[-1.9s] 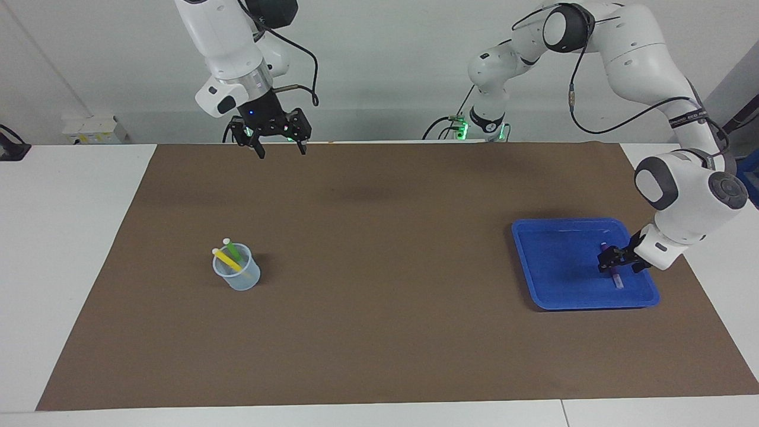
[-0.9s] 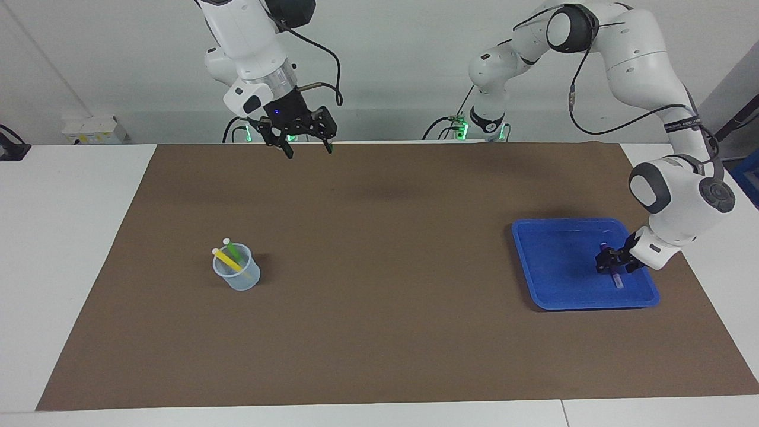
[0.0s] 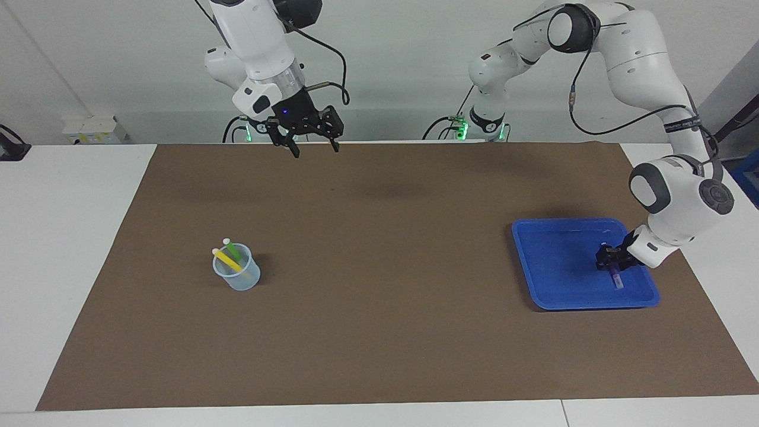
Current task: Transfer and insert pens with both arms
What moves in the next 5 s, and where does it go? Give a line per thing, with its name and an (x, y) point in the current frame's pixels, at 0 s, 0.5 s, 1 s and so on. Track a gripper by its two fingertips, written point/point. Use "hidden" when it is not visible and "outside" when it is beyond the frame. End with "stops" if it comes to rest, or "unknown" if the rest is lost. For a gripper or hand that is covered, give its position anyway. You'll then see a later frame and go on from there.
purple pen: (612, 267) (612, 267) (609, 266) (606, 264) (600, 261) (587, 253) (565, 243) (537, 231) (509, 220) (478, 210) (451, 204)
robot's left gripper: (601, 268)/(622, 268) (603, 266)/(621, 266) (607, 267)/(615, 267) (607, 267)/(613, 267) (598, 263)/(604, 263) (582, 253)/(587, 253) (557, 243)/(561, 242) (532, 232)/(536, 229) (508, 223)/(511, 219) (477, 215)/(480, 211) (449, 207)/(452, 203)
robot's right gripper: (299, 155)/(336, 150) (300, 155)/(336, 150) (300, 155)/(336, 150) (312, 155)/(348, 151) (330, 160)/(365, 156) (337, 166)/(372, 162) (344, 172)/(379, 167) (346, 171)/(381, 166) (354, 169)/(389, 164) (372, 177)/(406, 171) (388, 184)/(421, 179)

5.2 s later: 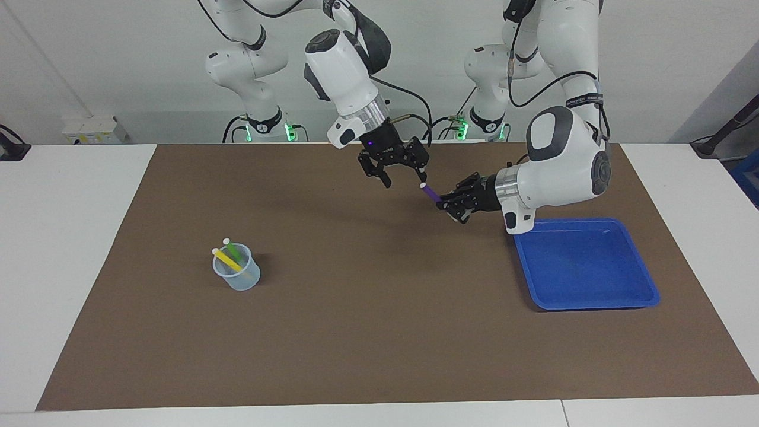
purple pen: (440, 202) (423, 200) (420, 200) (416, 199) (414, 198) (413, 197) (403, 199) (357, 202) (300, 200) (256, 202) (237, 215)
robot's left gripper: (440, 207)/(442, 202) (423, 205)/(425, 200) (420, 205)/(421, 200) (415, 203)/(417, 198) (415, 203)/(417, 198) (414, 208)/(420, 191) (424, 213)/(435, 184) (451, 198)/(466, 173) (487, 198)/(508, 178) (514, 195)/(541, 185) (531, 200)/(565, 198)
robot's right gripper: (391, 186)/(424, 180) (397, 188)/(424, 183) (396, 191)/(420, 186) (396, 194)/(414, 191) (403, 194)/(410, 192) (402, 194)/(410, 193) (398, 195)/(406, 194) (351, 202)/(359, 199) (292, 191)/(299, 188) (239, 198)/(247, 195) (222, 214)/(231, 211)

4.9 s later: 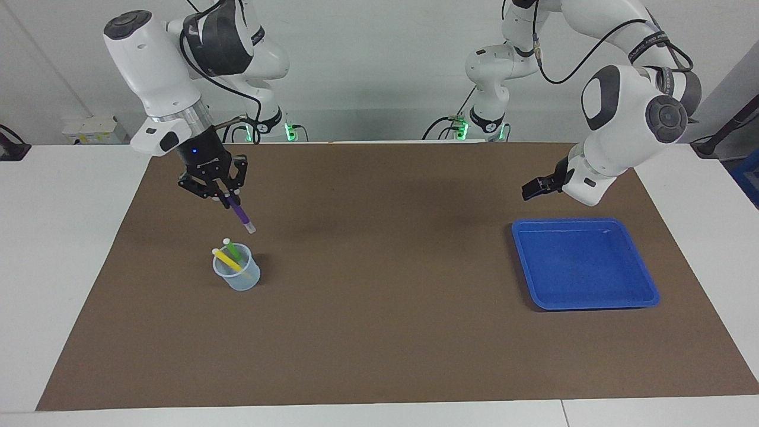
purple pen: (238, 211) (232, 226) (230, 242) (229, 248) (229, 250) (234, 253) (241, 259) stops
robot's left gripper: (528, 198)/(560, 192) (540, 204)/(575, 206) (564, 207)/(599, 205) (553, 182)/(591, 179) (571, 180)/(608, 174) (567, 179)/(602, 170) (567, 179)/(602, 170) (567, 179)/(602, 170) (558, 174)/(593, 165) stops
robot's right gripper: (227, 208)/(235, 206) (215, 225)/(224, 222) (216, 239)/(224, 236) (215, 240)/(224, 238) (217, 240)/(225, 238) (212, 241)/(231, 236) (207, 241)/(236, 234) (199, 241)/(234, 232) (177, 228)/(219, 219) (170, 191)/(214, 183) (168, 157)/(212, 149)

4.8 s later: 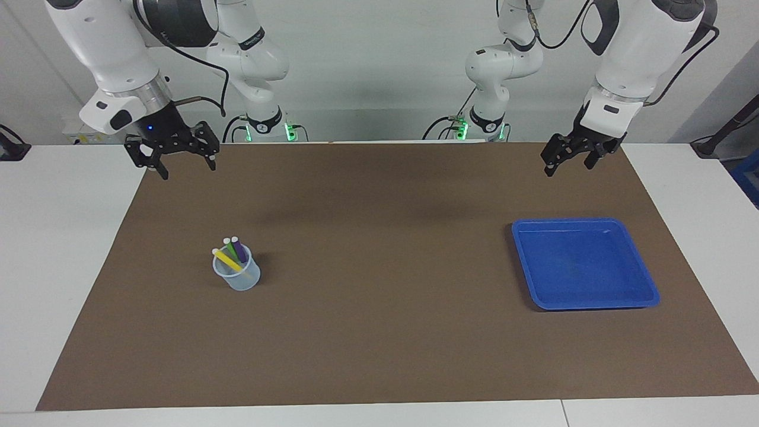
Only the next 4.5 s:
robot's right gripper: (168, 171)/(212, 163) (172, 140)/(216, 135) (179, 137)/(223, 130) (193, 134)/(237, 126) (190, 133)/(233, 126) (192, 133)/(234, 126) (191, 134)/(233, 126) (186, 141)/(229, 134) (182, 145)/(226, 139) (178, 145)/(222, 139)

